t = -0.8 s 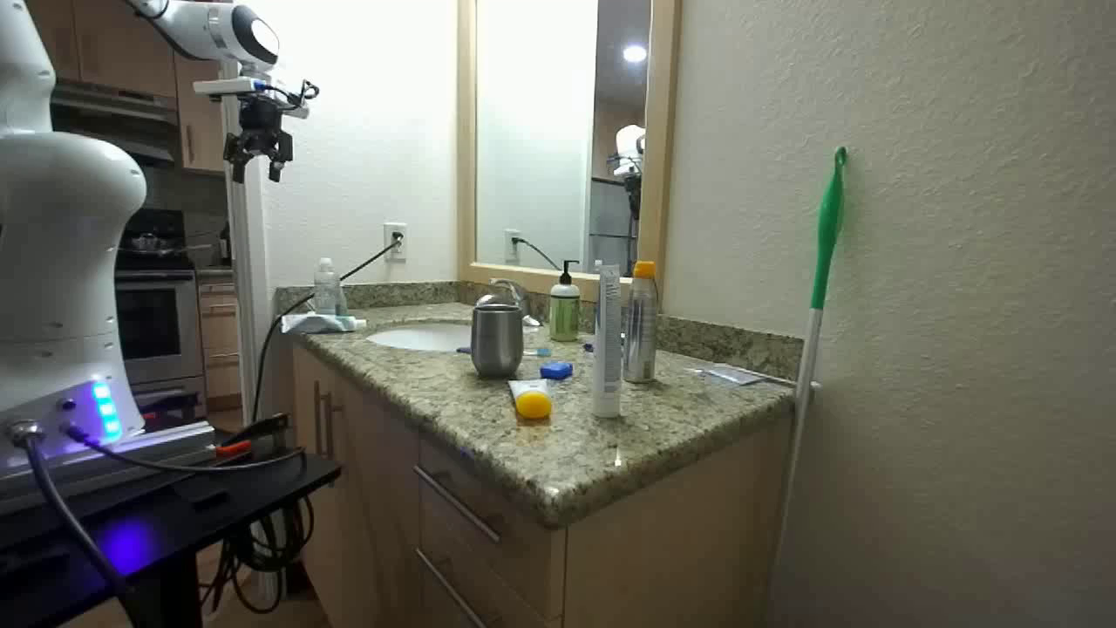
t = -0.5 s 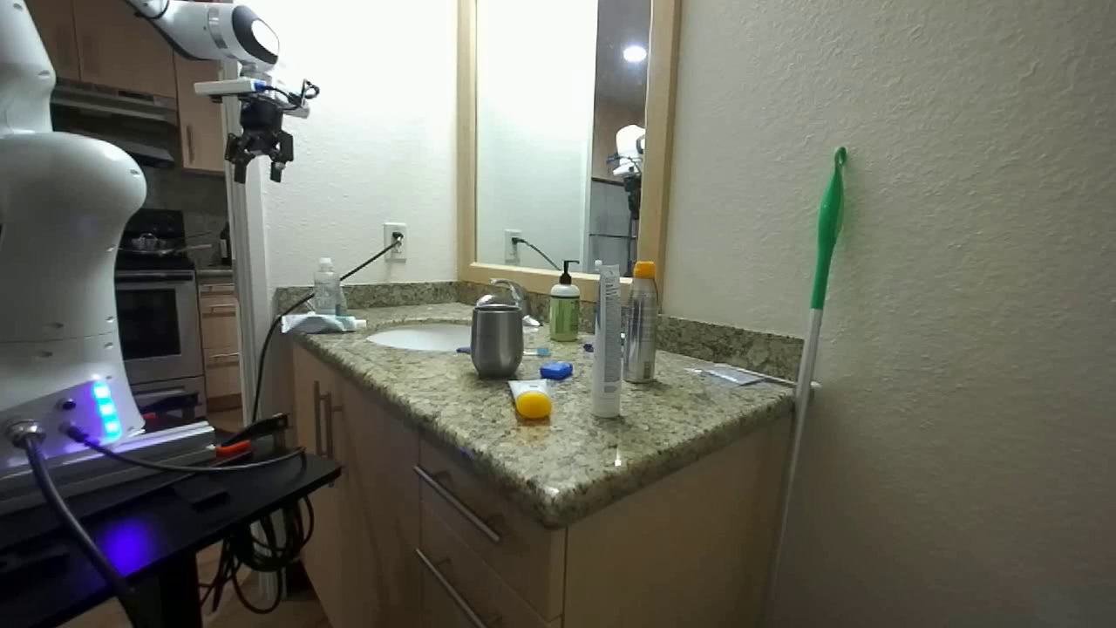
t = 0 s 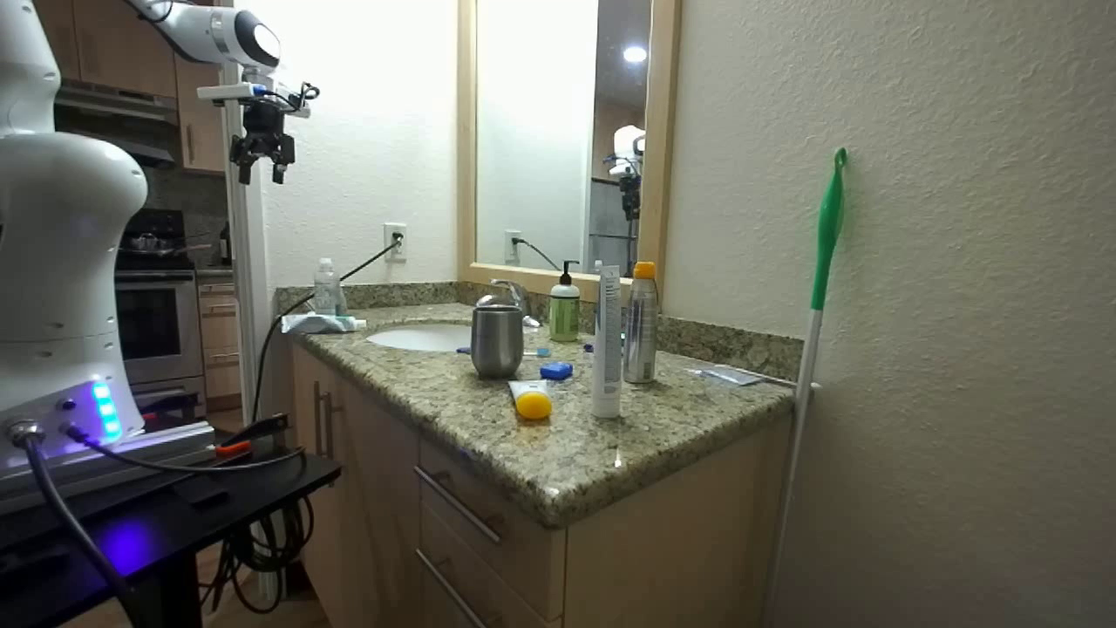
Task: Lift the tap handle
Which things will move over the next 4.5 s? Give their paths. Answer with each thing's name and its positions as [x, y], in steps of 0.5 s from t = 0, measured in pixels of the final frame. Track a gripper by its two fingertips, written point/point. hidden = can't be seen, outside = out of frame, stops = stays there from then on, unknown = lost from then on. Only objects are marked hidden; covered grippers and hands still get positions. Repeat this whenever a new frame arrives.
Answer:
black robot gripper: [244, 183]/[279, 183] [347, 209]/[371, 203] [403, 232]/[420, 225] [435, 253]/[449, 247] [467, 274]/[478, 270] [484, 286]/[493, 282] [498, 295]/[505, 290] [494, 288]/[498, 282] [498, 274]/[501, 272] [477, 213]/[481, 209]

